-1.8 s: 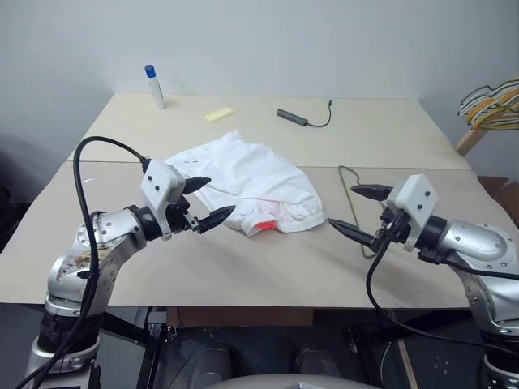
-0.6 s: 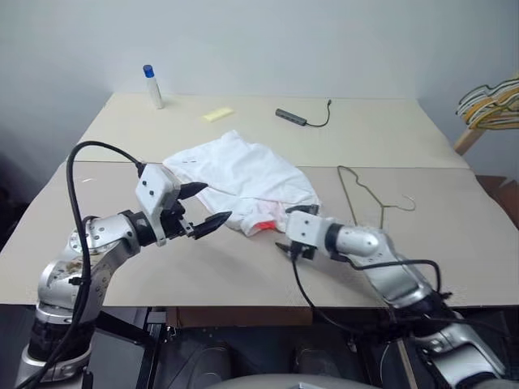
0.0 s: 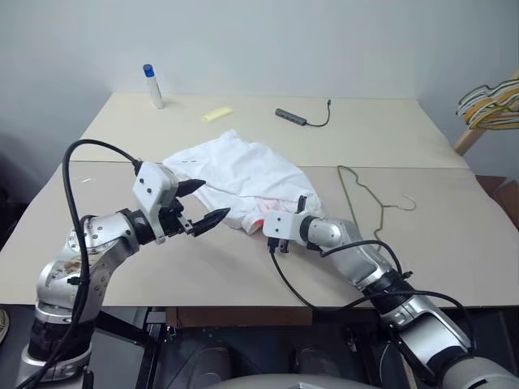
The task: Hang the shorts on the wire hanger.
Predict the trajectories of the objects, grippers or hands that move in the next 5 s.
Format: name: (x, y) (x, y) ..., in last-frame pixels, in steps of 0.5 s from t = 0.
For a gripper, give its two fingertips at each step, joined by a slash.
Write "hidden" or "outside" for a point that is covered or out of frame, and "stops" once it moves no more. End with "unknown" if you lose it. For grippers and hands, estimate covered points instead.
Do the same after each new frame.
white shorts: (246, 183) (266, 193) (276, 197) (276, 197) (276, 196) (276, 194) (277, 196) (279, 195) (270, 209) (261, 178) (252, 84)
olive green wire hanger: (369, 208) (362, 206) (367, 207) (367, 207) (367, 207) (367, 207) (367, 207) (364, 206) (359, 205) (363, 205) (366, 206)
left gripper: (206, 182)/(231, 208) (210, 182)/(234, 209) (211, 186)/(235, 212) (212, 187)/(236, 213) (213, 187)/(237, 215) (214, 188)/(237, 215) (204, 203)/(222, 234) (207, 210)/(213, 226) (195, 231)/(196, 235) (183, 176)/(183, 180) (164, 54)/(167, 58)
right gripper: (264, 221)/(263, 226) (324, 197)/(324, 201) (357, 190)/(358, 223) (338, 200)/(336, 234) (318, 211)/(314, 245) (312, 217)/(310, 231) (324, 220)/(324, 224) (333, 216)/(333, 220) (334, 220)/(335, 225) (322, 141)/(323, 146) (328, 35)/(327, 40)

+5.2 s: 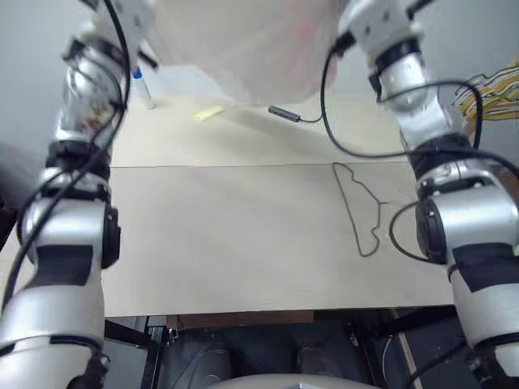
white shorts: (247, 41) (247, 168) (237, 213) (238, 228) (239, 244) (239, 244) (235, 248) (223, 257) stops
olive green wire hanger: (365, 206) (353, 203) (356, 208) (359, 210) (362, 211) (368, 197) (351, 167) (300, 148) (292, 160) (289, 166) (286, 165)
left gripper: (152, 4)/(156, 7) (186, 207)/(187, 212) (181, 260)/(182, 269) (197, 230)/(200, 250) (212, 200)/(217, 231) (229, 196)/(235, 223) (239, 178)/(246, 200) (249, 164)/(258, 180) (253, 182)/(260, 199) (240, 174)/(246, 190) (246, 205)/(250, 218)
right gripper: (337, 2)/(335, 6) (325, 172)/(325, 177) (327, 220)/(328, 227) (350, 228)/(346, 236) (373, 235)/(364, 245) (379, 228)/(378, 232) (376, 199)/(375, 204) (354, 155)/(351, 160) (348, 158)/(345, 163) (345, 165)/(342, 169) (341, 162)/(339, 166)

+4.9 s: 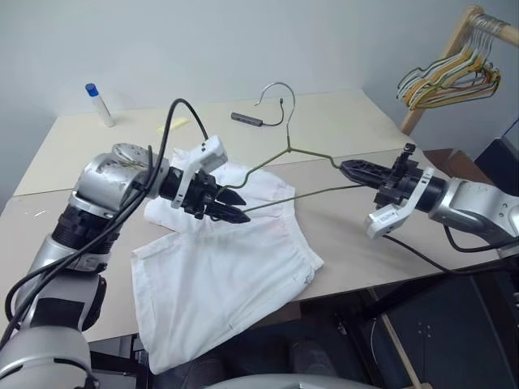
white shorts: (223, 257) (223, 257) (223, 257) (232, 249) (234, 248) (234, 248) (234, 248) (238, 245) stops
olive green wire hanger: (286, 166) (284, 162) (277, 173) (277, 180) (280, 183) (288, 186) (320, 189) (361, 197) (397, 207) (391, 229) (391, 232)
left gripper: (247, 203)/(251, 220) (242, 209)/(244, 212) (231, 203)/(233, 206) (230, 203)/(231, 207) (231, 204)/(232, 207) (234, 203)/(235, 207) (217, 189)/(220, 204) (211, 171)/(223, 197) (207, 163)/(227, 195) (218, 184)/(234, 219) (227, 187)/(237, 229)
right gripper: (341, 163)/(339, 167) (341, 160)/(338, 164) (344, 162)/(332, 199) (326, 180)/(322, 216) (317, 198)/(315, 213) (321, 210)/(320, 214) (352, 219)/(350, 223) (378, 237)/(376, 241) (401, 258)/(399, 260) (397, 280)/(394, 282) (397, 284)/(396, 286)

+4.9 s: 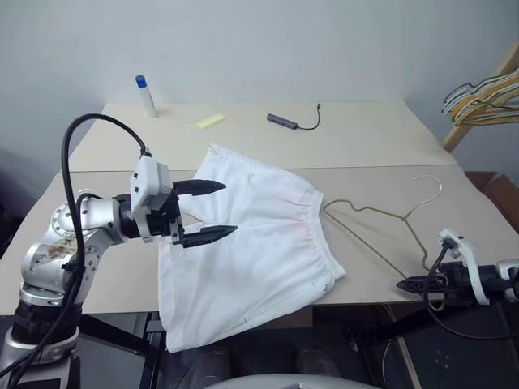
olive green wire hanger: (392, 232) (388, 235) (382, 230) (385, 222) (399, 232) (382, 228) (360, 221) (336, 198) (315, 179) (299, 181) (283, 182)
left gripper: (227, 186)/(238, 227) (227, 192)/(234, 235) (227, 196)/(232, 238) (227, 197)/(234, 237) (225, 199)/(233, 241) (226, 200)/(233, 241) (226, 200)/(233, 241) (221, 189)/(229, 230) (214, 158)/(224, 196) (223, 176)/(230, 198) (233, 194)/(237, 201)
right gripper: (397, 283)/(396, 285) (398, 288)/(396, 290) (392, 282)/(391, 284) (392, 271)/(390, 274) (406, 280)/(404, 284) (393, 278)/(390, 281) (373, 269)/(370, 272) (355, 241)/(352, 244) (346, 213)/(344, 217) (335, 210)/(332, 215) (324, 207)/(321, 213)

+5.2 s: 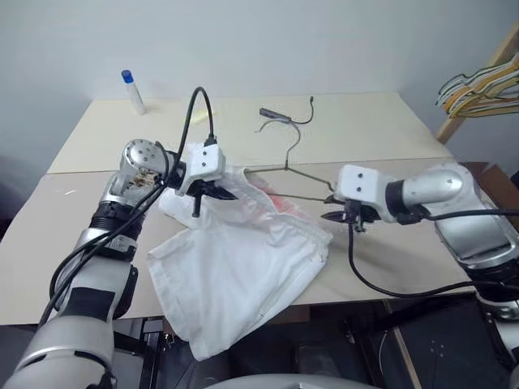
white shorts: (236, 250) (232, 249) (232, 249) (251, 245) (267, 244) (270, 243) (273, 238) (276, 232) (282, 234) (287, 240) (300, 249)
olive green wire hanger: (280, 177) (273, 152) (273, 150) (257, 167) (250, 181) (249, 180) (256, 178) (263, 176) (274, 180) (286, 189) (309, 199)
left gripper: (235, 195)/(238, 199) (231, 189)/(234, 192) (231, 188)/(234, 191) (217, 202)/(221, 205) (211, 212)/(214, 215) (211, 210)/(214, 213) (217, 207)/(220, 211) (222, 205)/(226, 208) (228, 200)/(231, 207) (229, 191)/(233, 208) (228, 176)/(232, 205)
right gripper: (324, 201)/(320, 216) (358, 220)/(339, 241) (295, 245)/(293, 248) (321, 211)/(320, 215) (339, 198)/(338, 202) (345, 197)/(343, 203) (351, 179)/(343, 196) (358, 161)/(342, 189) (330, 180)/(327, 208) (334, 209)/(331, 223) (346, 236)/(345, 240)

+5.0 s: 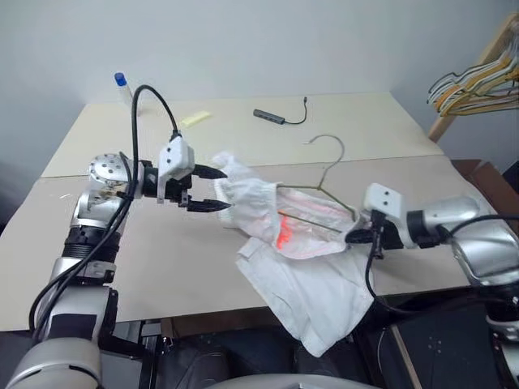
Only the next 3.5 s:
white shorts: (300, 249) (344, 231) (450, 180) (470, 194) (483, 219) (487, 228) (487, 231) (480, 223)
olive green wire hanger: (309, 199) (407, 180) (515, 105) hidden hidden hidden hidden hidden
left gripper: (228, 176)/(232, 205) (242, 107)/(264, 138) (259, 86)/(288, 113) (253, 90)/(284, 117) (252, 92)/(284, 118) (255, 94)/(285, 124) stops
right gripper: (346, 236)/(345, 240) (406, 233)/(405, 237) (498, 165)/(497, 169) outside outside outside outside outside

